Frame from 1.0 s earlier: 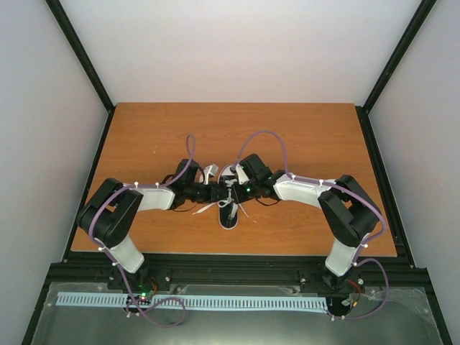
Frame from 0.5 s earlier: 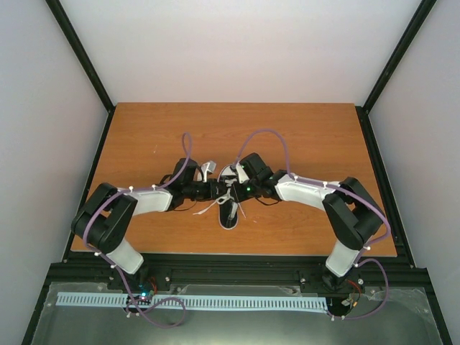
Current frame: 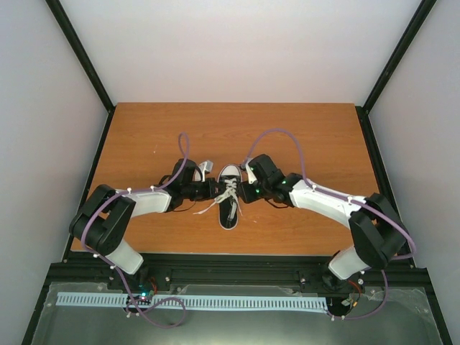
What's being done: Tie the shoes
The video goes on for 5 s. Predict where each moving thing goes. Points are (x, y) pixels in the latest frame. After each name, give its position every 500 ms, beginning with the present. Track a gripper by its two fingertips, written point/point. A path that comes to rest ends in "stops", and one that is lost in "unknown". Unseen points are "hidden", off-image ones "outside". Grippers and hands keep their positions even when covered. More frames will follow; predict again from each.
robot's right gripper: (237, 192)/(245, 189) (221, 203)/(230, 195) (217, 208)/(228, 198) (214, 206)/(224, 196) (217, 200)/(221, 196) (231, 190)/(231, 190) (230, 195)/(244, 185) (235, 201)/(256, 186) (224, 210)/(237, 196) (220, 205)/(231, 193) (224, 193)/(225, 191)

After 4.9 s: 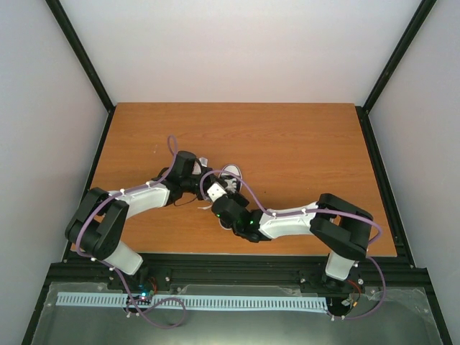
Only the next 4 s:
robot's left gripper: (227, 185)/(227, 185) (227, 186)/(227, 186) (223, 186)/(223, 186) (218, 188)/(218, 188) (211, 189)/(211, 189) (208, 192)/(208, 192) (207, 194)/(207, 194) (188, 173)/(209, 168) (129, 178)/(146, 164)
robot's right gripper: (222, 195)/(226, 190) (231, 186)/(232, 186) (235, 187)/(235, 187) (243, 191)/(243, 191) (245, 191)/(245, 191) (247, 192)/(247, 192) (248, 196)/(248, 196) (246, 182)/(267, 177) (322, 160)/(345, 170)

